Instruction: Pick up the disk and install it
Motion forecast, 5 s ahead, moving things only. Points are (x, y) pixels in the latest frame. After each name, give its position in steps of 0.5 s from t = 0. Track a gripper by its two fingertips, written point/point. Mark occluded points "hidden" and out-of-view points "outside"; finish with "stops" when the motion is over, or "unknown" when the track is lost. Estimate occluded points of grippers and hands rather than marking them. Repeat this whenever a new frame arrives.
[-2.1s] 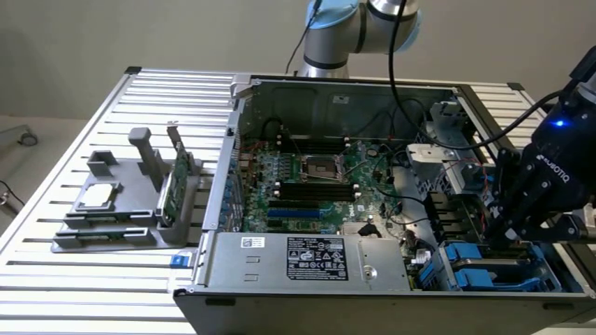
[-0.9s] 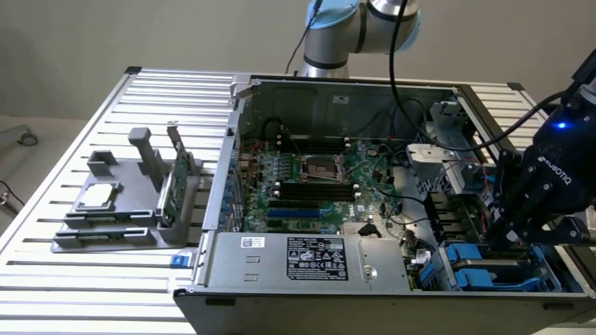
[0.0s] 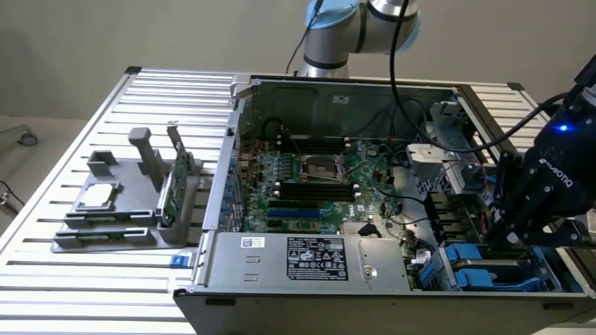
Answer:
gripper: (498, 245)/(495, 241) (498, 247)/(496, 242) (499, 248)/(496, 244) (499, 249)/(496, 244) (501, 253)/(494, 240) (507, 257)/(492, 233) (517, 263)/(491, 221) (523, 266)/(489, 213) (523, 266)/(488, 210) (521, 265)/(486, 210) (512, 259)/(487, 218)

